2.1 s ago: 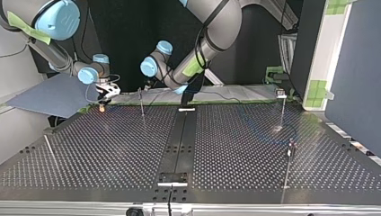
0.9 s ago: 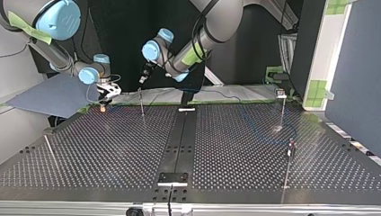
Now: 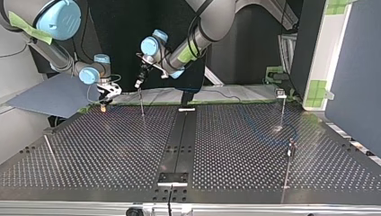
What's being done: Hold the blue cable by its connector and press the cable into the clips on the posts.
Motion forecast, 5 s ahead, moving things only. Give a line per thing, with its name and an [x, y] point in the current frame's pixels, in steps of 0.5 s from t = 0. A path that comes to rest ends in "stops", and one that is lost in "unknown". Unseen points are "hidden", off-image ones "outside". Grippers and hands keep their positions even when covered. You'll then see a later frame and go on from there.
robot's left gripper: [139, 85] [139, 86] [142, 87] [142, 87] [142, 87] [142, 87] [143, 83] [141, 86] [144, 85] [149, 82] [152, 81]

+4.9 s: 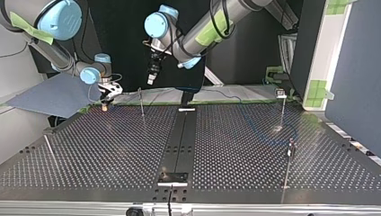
robot's left gripper: [152, 81] [154, 81] [161, 84] [170, 84] [177, 77] [185, 65] [193, 50] stops
robot's right gripper: [109, 107] [109, 107] [110, 106] [110, 106] [109, 106] [102, 108] [100, 111] stops

